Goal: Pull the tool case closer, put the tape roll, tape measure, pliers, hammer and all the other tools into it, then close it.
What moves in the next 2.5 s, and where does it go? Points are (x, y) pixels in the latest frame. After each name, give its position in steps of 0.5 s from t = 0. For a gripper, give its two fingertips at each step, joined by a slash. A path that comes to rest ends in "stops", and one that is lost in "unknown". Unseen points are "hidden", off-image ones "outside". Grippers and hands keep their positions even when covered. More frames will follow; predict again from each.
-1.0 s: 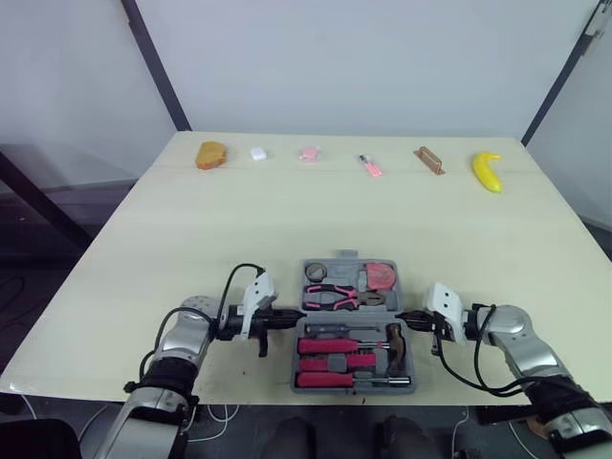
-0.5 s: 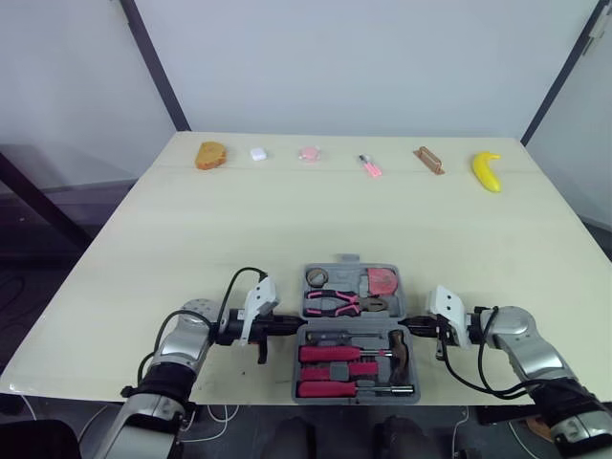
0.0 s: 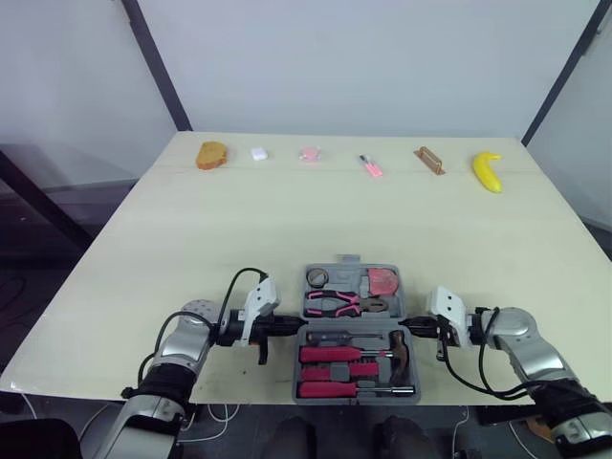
left gripper: (308, 321)/(305, 323) (297, 314)/(295, 317) (318, 340)/(316, 343) (322, 375)/(319, 378) stops
right gripper: (398, 322)/(401, 324) (419, 302)/(416, 309) (409, 276)/(397, 287) (393, 270)/(374, 279) (385, 262)/(374, 271) (377, 254)/(374, 262)

